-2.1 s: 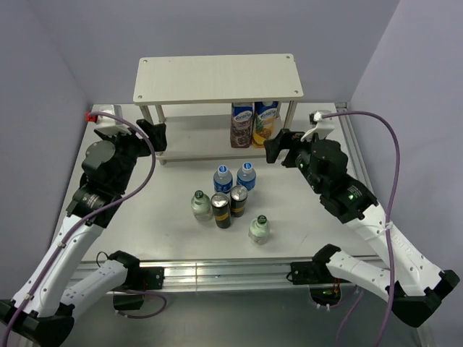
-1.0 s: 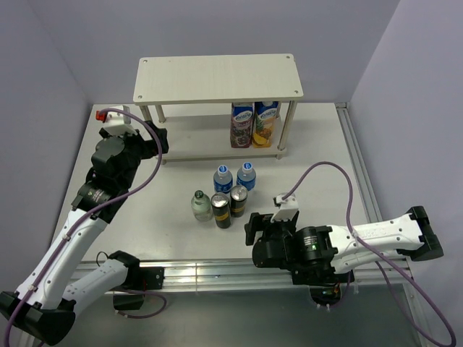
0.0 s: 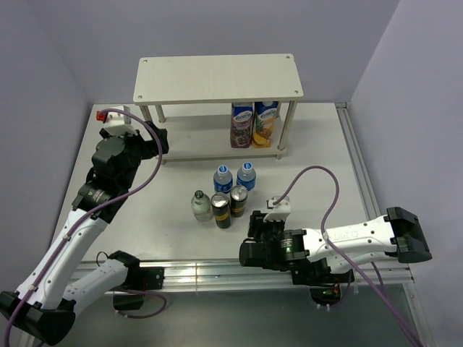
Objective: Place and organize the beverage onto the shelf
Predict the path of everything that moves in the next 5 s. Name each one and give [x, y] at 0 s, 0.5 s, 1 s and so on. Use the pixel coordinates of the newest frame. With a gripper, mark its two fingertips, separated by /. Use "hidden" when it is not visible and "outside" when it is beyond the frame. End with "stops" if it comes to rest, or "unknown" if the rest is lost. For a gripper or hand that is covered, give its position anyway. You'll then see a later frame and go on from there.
clear glass bottle with green cap: hidden [258, 228] [260, 203] [275, 147] [277, 89] [269, 67] [274, 64] [275, 62] hidden [275, 62] [275, 62]
robot's right gripper: [253, 215]/[268, 214] [255, 211]/[265, 211] [262, 184]/[272, 184] [280, 124]/[291, 124] [278, 43]/[290, 45] [271, 37]/[281, 38] [273, 33]/[283, 34] [274, 26]/[284, 27] [261, 41]/[291, 45] [265, 55]/[296, 60] [258, 84]/[290, 87]

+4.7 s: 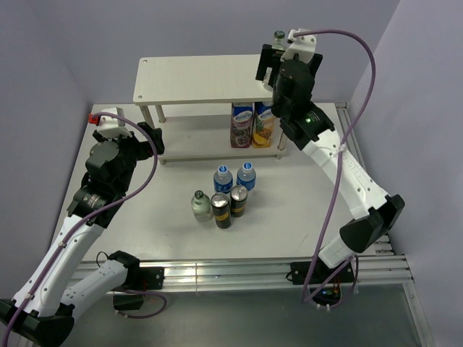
clear glass bottle with green cap: [201, 206] [201, 206] hidden [201, 206] [201, 206] [200, 206] [196, 199] [190, 161] [221, 90] [241, 75] [250, 67]
robot's right gripper: [269, 58]/[301, 64] [219, 143]/[249, 135] [187, 209]/[212, 194] [184, 201]/[208, 191] [186, 197]/[208, 190] [194, 194]/[202, 191] [193, 192]/[202, 189] [184, 147]/[194, 143] [218, 65]/[230, 64] [236, 49]/[248, 48] [250, 37]/[261, 37]

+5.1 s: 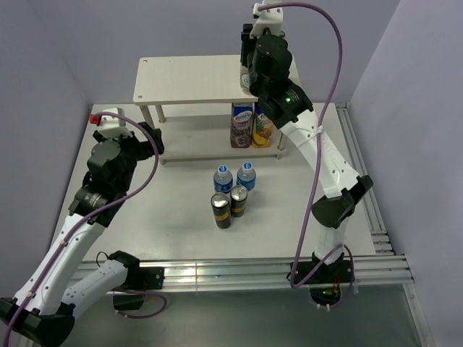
plastic bottle with blue label: [223, 185] [223, 185] [223, 185] [223, 185] [223, 185] [223, 185] [223, 185] [223, 185] [221, 184] hidden [204, 153]
plastic bottle with blue label: [246, 181] [246, 181] [246, 181] [246, 181] [246, 181] [246, 181] [246, 181] [246, 181] [247, 177] [255, 185] [257, 191]
robot's left gripper: [130, 134]/[158, 129] [131, 134]/[159, 129] [131, 134]/[159, 129] [130, 134]/[158, 129] [130, 134]/[158, 129] [135, 134]/[163, 130] [187, 157]/[211, 162] [211, 179]/[234, 186] [217, 175]/[236, 178] [218, 174]/[233, 177] [202, 170]/[219, 174]
robot's right gripper: [250, 36]/[261, 36] [254, 30]/[265, 30] [249, 30]/[260, 30] [232, 41]/[262, 41] [227, 57]/[259, 56] [239, 108]/[271, 107] [244, 180]/[270, 177] [255, 181]/[282, 180] [262, 183]/[288, 183] stops

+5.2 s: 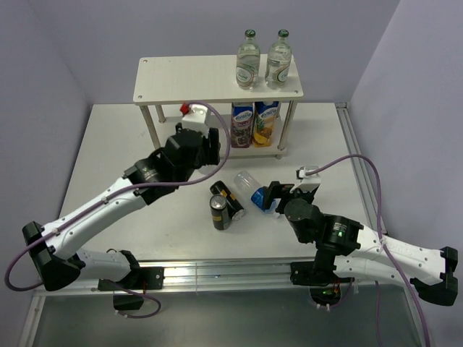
plastic bottle with blue label: [204, 153] [178, 111] [166, 84] [153, 57] [156, 47] [158, 42] stops
robot's left gripper: [200, 140]/[218, 143] [153, 64]/[175, 63] [141, 50]/[162, 48] [141, 43]/[161, 40] [143, 37]/[167, 33] [145, 52]/[174, 48] [150, 67]/[181, 70] [249, 151]/[263, 176] [266, 189]/[273, 213] [266, 196]/[270, 218] [269, 187]/[274, 207]
robot's right gripper: [264, 186]/[291, 186] [270, 184]/[297, 185] [273, 187]/[299, 188] [272, 187]/[299, 188] [272, 187]/[298, 189] [271, 188]/[297, 189] [271, 188]/[297, 190] [282, 181]/[309, 185] [307, 169]/[333, 178] [317, 172]/[342, 182] [315, 174]/[340, 183]

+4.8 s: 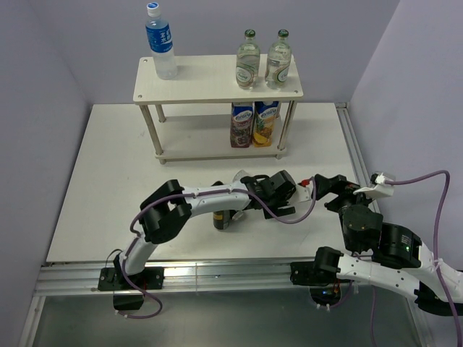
plastic bottle with blue label: [255, 192] [258, 189] [261, 189] [261, 183] [261, 180] [261, 179] [262, 175] [264, 174] [268, 177] [277, 187] [273, 151]
robot's left gripper: [269, 189]/[273, 210] [270, 188]/[275, 207] [272, 187]/[279, 204] [269, 169]/[282, 181] [275, 135]/[275, 135] [258, 169]/[270, 182] [253, 167]/[263, 179] [255, 168]/[266, 181] [257, 181]/[265, 190] [263, 195]/[272, 206] [255, 152]/[267, 164]
robot's right gripper: [316, 173]/[341, 182] [315, 174]/[341, 183] [313, 173]/[339, 182] [306, 172]/[332, 180] [303, 172]/[329, 180] [300, 173]/[326, 181] [302, 175]/[327, 183] [301, 175]/[326, 184] [299, 176]/[324, 184] [298, 176]/[324, 184] [278, 174]/[301, 180]

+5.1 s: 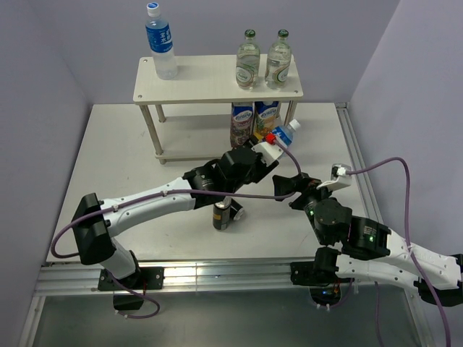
plastic bottle with blue label: [272, 145] [273, 114] [244, 96] [237, 92] [220, 74] [194, 52] [190, 51] [193, 53] [186, 52] stops
robot's left gripper: [255, 147]/[266, 159] [255, 108]/[267, 122] [224, 103]/[242, 112] [223, 100]/[241, 107] [210, 84]/[227, 89] [181, 60]/[201, 61] [186, 59]/[204, 59] [190, 61]/[207, 61] [181, 59]/[198, 59] [174, 60]/[198, 59] [173, 62]/[201, 61]
robot's right gripper: [277, 174]/[300, 180] [272, 165]/[294, 167] [258, 139]/[286, 126] [250, 126]/[275, 115] [273, 145]/[289, 133] [270, 160]/[292, 151] [271, 160]/[295, 153] [271, 160]/[297, 153] [270, 161]/[296, 153] [273, 161]/[298, 154] [276, 161]/[300, 155]

